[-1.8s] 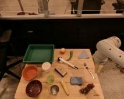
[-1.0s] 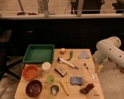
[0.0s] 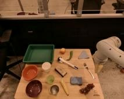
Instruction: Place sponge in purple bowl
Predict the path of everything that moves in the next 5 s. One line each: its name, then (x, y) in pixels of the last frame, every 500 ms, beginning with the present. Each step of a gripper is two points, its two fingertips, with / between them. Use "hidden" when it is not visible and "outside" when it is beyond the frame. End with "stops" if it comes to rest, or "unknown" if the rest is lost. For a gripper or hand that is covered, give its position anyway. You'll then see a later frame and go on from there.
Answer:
robot's right gripper: (96, 72)/(92, 58) (96, 72)/(92, 58) (96, 71)/(92, 57) (93, 75)/(90, 62) (88, 79)/(87, 65) (82, 82)/(81, 69) (80, 83)/(79, 70) (79, 83)/(79, 71) (80, 86)/(79, 74) (79, 84)/(78, 78) (79, 81)/(79, 80)

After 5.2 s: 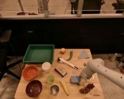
blue sponge: (76, 80) (76, 76) (70, 76) (66, 77) (65, 78) (58, 80) (46, 84) (39, 89) (35, 90) (34, 88) (33, 87)
robot's right gripper: (79, 80)/(79, 79) (79, 76)/(79, 75) (74, 74)/(74, 73) (69, 75)/(68, 74) (69, 75)/(68, 74) (63, 77)/(62, 76) (49, 79)/(48, 78) (41, 84)/(40, 84) (36, 85)/(35, 85) (34, 85)/(33, 85) (34, 83)/(33, 83)

